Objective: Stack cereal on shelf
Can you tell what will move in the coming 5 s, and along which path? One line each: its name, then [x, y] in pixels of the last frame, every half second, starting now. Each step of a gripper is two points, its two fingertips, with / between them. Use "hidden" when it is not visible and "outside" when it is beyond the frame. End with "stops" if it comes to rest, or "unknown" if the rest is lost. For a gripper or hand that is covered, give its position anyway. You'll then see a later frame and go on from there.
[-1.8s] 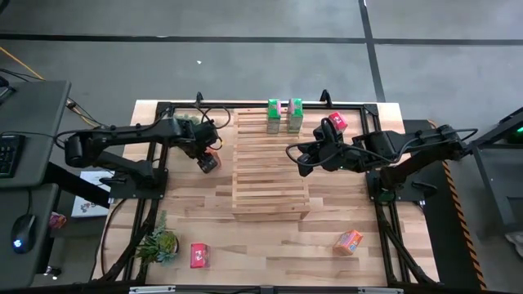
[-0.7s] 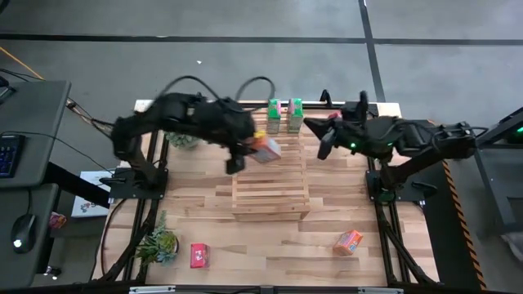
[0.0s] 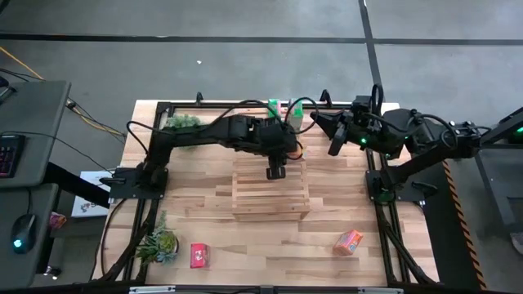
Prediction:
robot's left gripper: [286, 145]/[287, 155] [290, 142]/[290, 155] [286, 133]/[288, 149] [264, 120]/[268, 133] [258, 144]/[258, 144] [288, 170]/[288, 170] [293, 158]/[293, 158] [288, 157]/[288, 157] stops
robot's right gripper: [311, 114]/[311, 114] [311, 114]/[311, 114] [311, 114]/[311, 114] [312, 122]/[312, 122] [325, 155]/[325, 155] [313, 142]/[313, 142] [302, 142]/[302, 142] [300, 153]/[300, 153] [301, 157]/[301, 157] [301, 150]/[301, 150] [302, 149]/[302, 149]

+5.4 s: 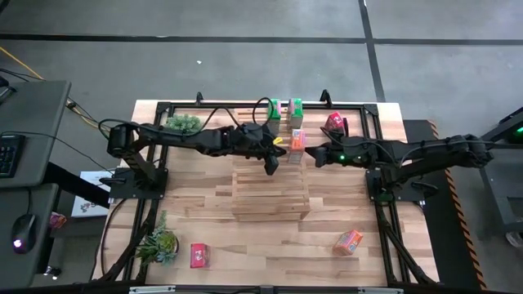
robot's left gripper: [286, 152]/[286, 152] [262, 138]/[262, 138] [220, 130]/[220, 130] stops
robot's right gripper: [304, 149]/[304, 149] [319, 138]/[319, 138] [320, 133]/[320, 133] [317, 154]/[321, 154] [345, 194]/[356, 197] [353, 238]/[370, 238] [348, 243]/[365, 243] [345, 239]/[362, 240] [344, 240]/[361, 241] [340, 237]/[356, 238] [345, 235]/[356, 236]

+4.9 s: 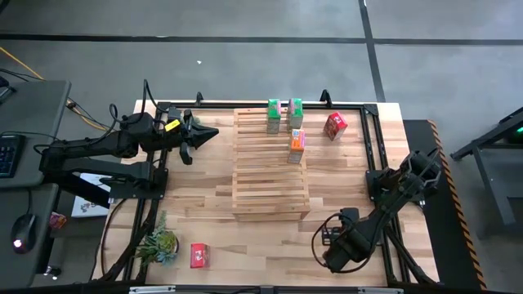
orange cereal box: hidden hidden hidden [293, 198] [303, 176] stops
robot's right gripper: [344, 236]/[357, 236] [346, 238]/[354, 238] [315, 227]/[319, 223] [305, 185]/[310, 181] [311, 173]/[317, 170] [310, 170]/[317, 167] [308, 171]/[314, 167] [305, 167]/[314, 163] [300, 166]/[311, 161] [304, 167]/[314, 162] [302, 171]/[312, 165]

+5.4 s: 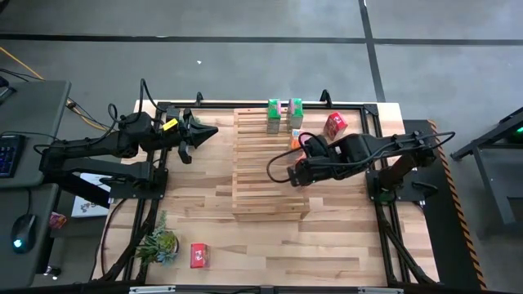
orange cereal box: [301, 176] [288, 172] [266, 167] [275, 149] [276, 147] [278, 150] [280, 152] [280, 151] [280, 151] [279, 150] [277, 145]
robot's right gripper: [302, 170]/[309, 168] [302, 165]/[308, 165] [271, 162]/[276, 161] [276, 148]/[282, 147] [277, 144]/[283, 143] [281, 144]/[289, 143] [277, 140]/[289, 139] [279, 146]/[288, 143] [293, 174]/[293, 174] [286, 164]/[286, 164] [280, 157]/[280, 157]

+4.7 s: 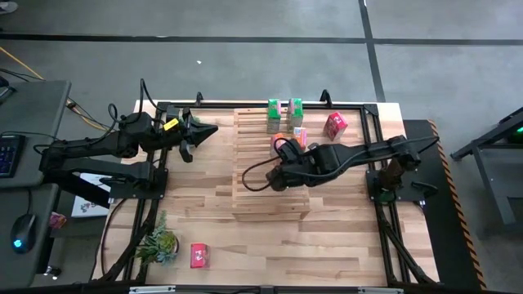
robot's right gripper: [284, 162]/[284, 162] [280, 157]/[280, 157] [281, 171]/[281, 171] [273, 164]/[274, 163] [264, 156]/[276, 150] [267, 146]/[281, 142] [268, 140]/[283, 137] [275, 132]/[290, 128] [271, 145]/[286, 140] [270, 144]/[285, 140] [268, 150]/[283, 145]

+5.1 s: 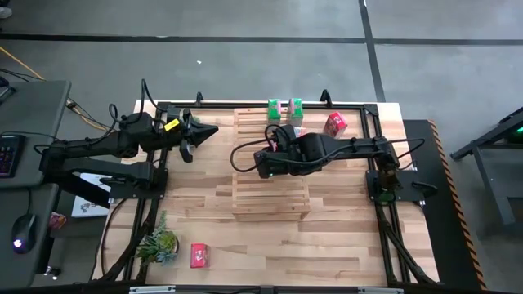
robot's right gripper: [269, 149]/[284, 145] [270, 149]/[281, 146] [270, 138]/[281, 136] [275, 136]/[286, 135] [275, 136]/[285, 135] [275, 137]/[285, 135] [275, 136]/[286, 135] [274, 136]/[287, 134] [276, 130]/[289, 127] [289, 175]/[290, 174] [284, 161]/[284, 161]

